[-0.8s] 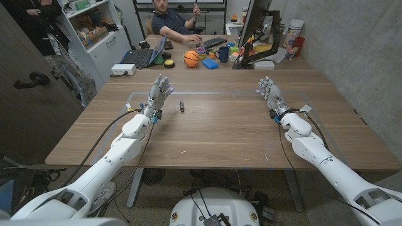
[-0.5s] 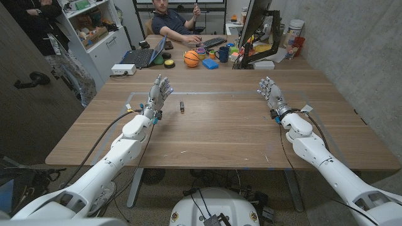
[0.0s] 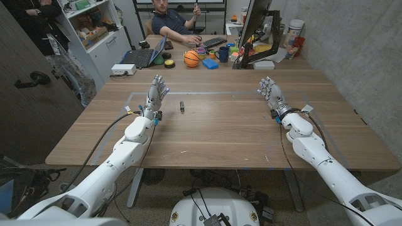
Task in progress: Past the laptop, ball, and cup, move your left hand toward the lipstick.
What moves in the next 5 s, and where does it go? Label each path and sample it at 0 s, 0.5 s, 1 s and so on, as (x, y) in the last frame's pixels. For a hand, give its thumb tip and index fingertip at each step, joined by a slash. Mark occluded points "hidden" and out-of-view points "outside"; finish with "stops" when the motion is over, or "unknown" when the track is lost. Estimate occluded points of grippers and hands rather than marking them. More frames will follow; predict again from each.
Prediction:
left robot hand: (157, 75)/(161, 77) (155, 74)/(155, 72) (157, 70)/(152, 66) (163, 68)/(153, 60) (170, 68)/(158, 56) (177, 71)/(166, 56) (183, 75)/(174, 59) (185, 83)/(178, 66) (187, 89)/(181, 73) (187, 95)/(184, 78) (187, 99)/(186, 84)

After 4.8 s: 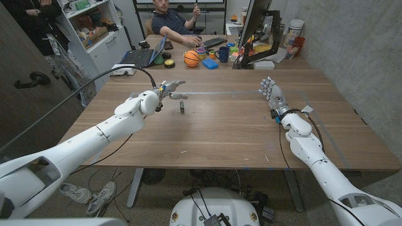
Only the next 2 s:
left robot hand: (188, 97)/(185, 82) (187, 100)/(186, 86) (186, 104)/(186, 91) (185, 105)/(186, 94) (185, 106)/(186, 95)

